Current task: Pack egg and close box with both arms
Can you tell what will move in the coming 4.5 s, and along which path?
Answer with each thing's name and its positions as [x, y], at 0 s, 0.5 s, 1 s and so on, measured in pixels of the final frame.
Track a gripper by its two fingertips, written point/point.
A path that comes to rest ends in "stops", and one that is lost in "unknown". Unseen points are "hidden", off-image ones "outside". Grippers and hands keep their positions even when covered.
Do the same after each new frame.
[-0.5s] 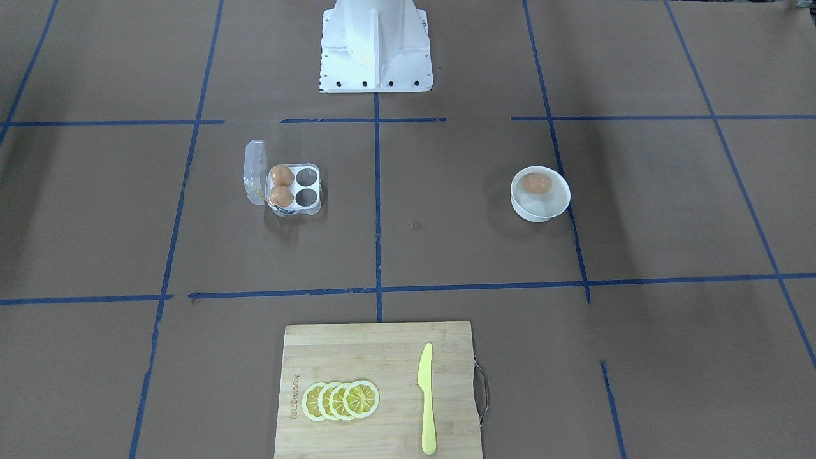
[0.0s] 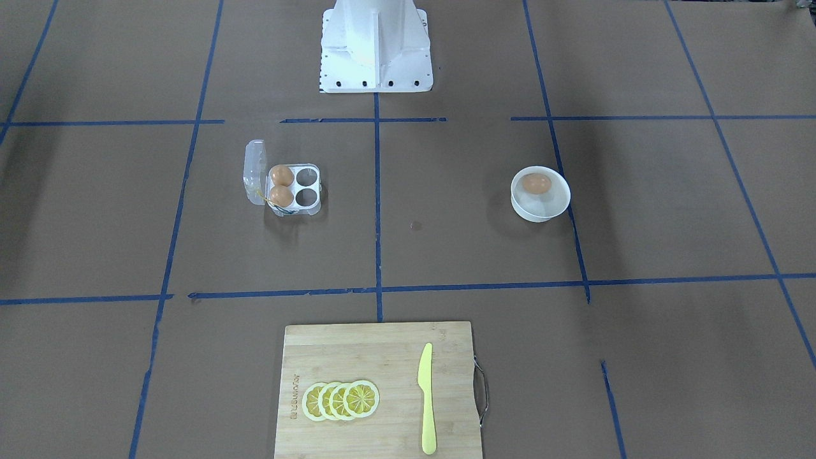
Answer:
robot's left gripper: outside outside [778, 237]/[725, 216] [644, 200]/[598, 189] [571, 177]/[531, 177] [562, 181]/[524, 184] [558, 183]/[522, 186] [554, 189]/[524, 191] [549, 186]/[518, 188] [550, 184]/[518, 185]

